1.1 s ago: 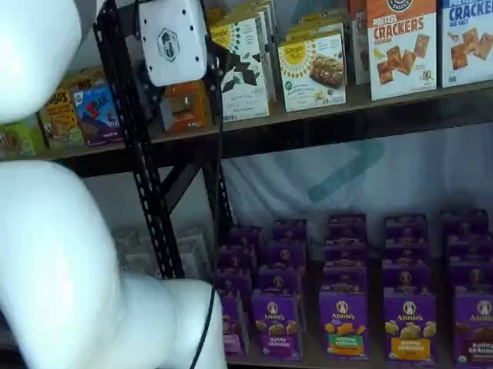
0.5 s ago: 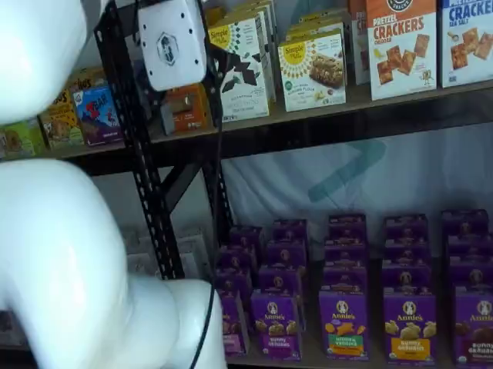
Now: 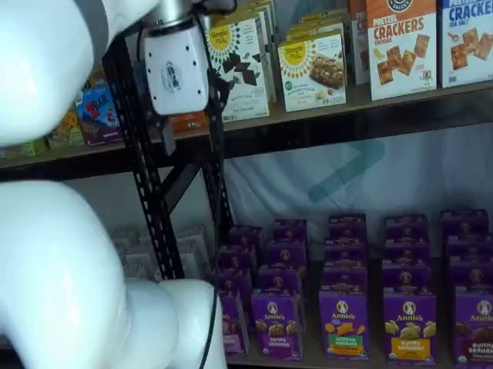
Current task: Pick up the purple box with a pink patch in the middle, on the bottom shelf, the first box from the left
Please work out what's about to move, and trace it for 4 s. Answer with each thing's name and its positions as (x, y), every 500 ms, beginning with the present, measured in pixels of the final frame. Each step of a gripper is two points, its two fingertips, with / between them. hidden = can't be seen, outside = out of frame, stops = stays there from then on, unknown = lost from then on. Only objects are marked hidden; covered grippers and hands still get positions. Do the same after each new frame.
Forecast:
gripper: (172, 148)/(215, 146) (180, 183)/(221, 181) (189, 215)/(227, 215) (195, 247)/(231, 247) (202, 273)/(237, 273) (207, 296)/(241, 295) (208, 304)/(240, 304) (205, 308)/(236, 310) (204, 312)/(233, 313)

